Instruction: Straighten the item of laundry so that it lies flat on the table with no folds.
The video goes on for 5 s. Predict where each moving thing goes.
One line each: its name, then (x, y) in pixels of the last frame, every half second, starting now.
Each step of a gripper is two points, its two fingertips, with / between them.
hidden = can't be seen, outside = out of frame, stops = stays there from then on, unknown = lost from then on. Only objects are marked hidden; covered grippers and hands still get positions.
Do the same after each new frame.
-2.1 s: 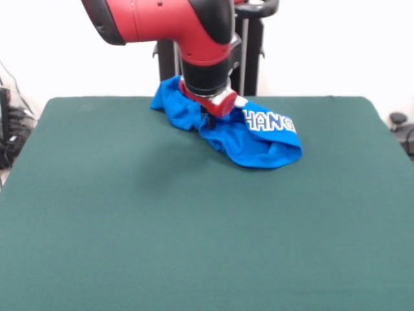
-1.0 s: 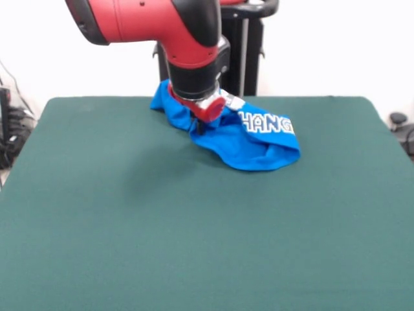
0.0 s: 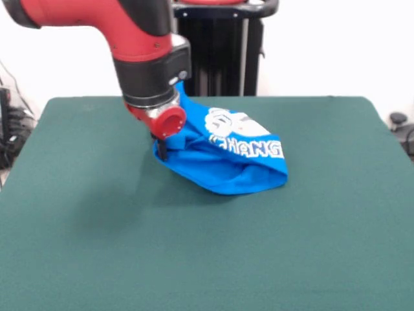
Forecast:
blue printed T-shirt: (218, 148) (201, 166) (191, 178) (187, 188) (181, 202) (179, 208) (178, 209) (174, 208) (167, 207) (149, 207) (120, 207)
gripper: (161, 159)/(161, 159) (141, 172)/(141, 172) (135, 168)/(135, 168) (151, 123)/(151, 123) (153, 126)/(153, 126) (197, 156)/(197, 156) (185, 160)/(185, 160) (141, 153)/(141, 153) (116, 159)/(116, 159) (75, 185)/(75, 185) (33, 196)/(33, 196)

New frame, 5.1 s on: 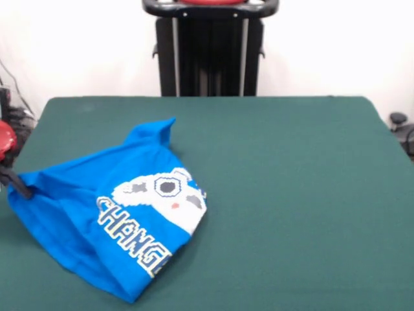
blue printed T-shirt: (115, 207) (102, 210) stops
gripper: (25, 198)/(25, 198) (13, 211)/(13, 211) (19, 204)/(5, 212) outside outside (23, 136)/(3, 130) (71, 136)/(53, 128) (110, 133)/(95, 124) (130, 122)/(117, 113) (146, 117)/(136, 107) (158, 118)/(148, 109)

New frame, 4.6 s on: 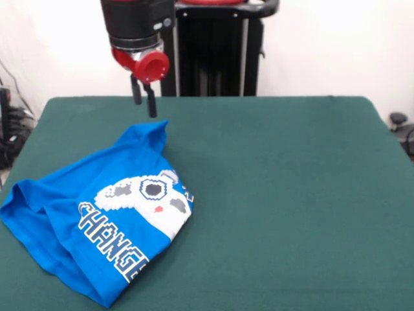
gripper: (151, 116)/(141, 106) (157, 121)/(146, 111) (142, 133)/(132, 124) (132, 135)/(124, 126) (158, 125)/(149, 116) (190, 122)/(180, 113) (204, 125)/(190, 115) (187, 125)/(173, 114) (149, 136)/(136, 123) (119, 138)/(108, 125) (114, 138)/(105, 125)

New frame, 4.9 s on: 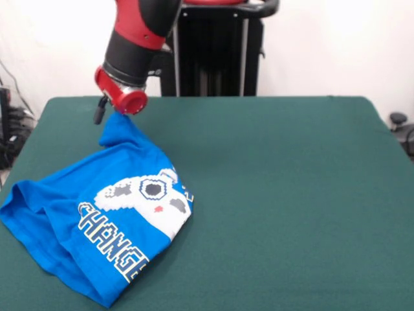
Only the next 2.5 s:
blue printed T-shirt: (100, 210) (101, 210) (101, 210) (102, 210) (107, 208) (115, 205)
gripper: (109, 139)/(100, 127) (128, 133)/(119, 120) (130, 132)/(126, 126) (136, 136)/(136, 136) (172, 127)/(172, 127) (233, 137)/(233, 137)

